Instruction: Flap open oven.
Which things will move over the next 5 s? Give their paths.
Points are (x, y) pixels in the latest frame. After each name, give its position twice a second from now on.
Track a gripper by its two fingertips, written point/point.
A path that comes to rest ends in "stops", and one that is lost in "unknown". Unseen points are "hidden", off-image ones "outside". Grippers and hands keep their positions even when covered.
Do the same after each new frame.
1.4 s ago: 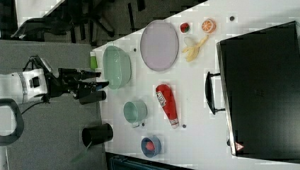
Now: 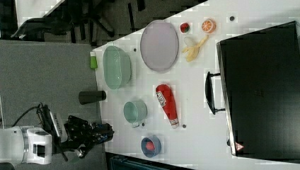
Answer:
oven door with black handle: (223, 93) (223, 93) (223, 93) (223, 93) (223, 93) (222, 93) (219, 92) (216, 92) (214, 91) stops
black robot gripper: (110, 127)/(114, 133) (135, 123)/(139, 126) (167, 110)/(169, 113) (198, 97)/(199, 100) (216, 93)/(216, 96) (223, 93)/(223, 95) (217, 93)/(217, 95) (212, 94)/(212, 96) (206, 95)/(206, 97) (190, 92)/(191, 95) (165, 86)/(166, 89)

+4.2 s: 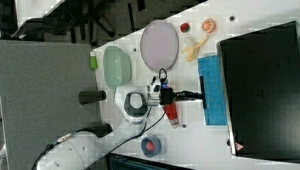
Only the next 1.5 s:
black robot gripper: (203, 95)/(203, 98) (178, 89)/(179, 92) (153, 84)/(155, 87) (116, 92)/(116, 96)

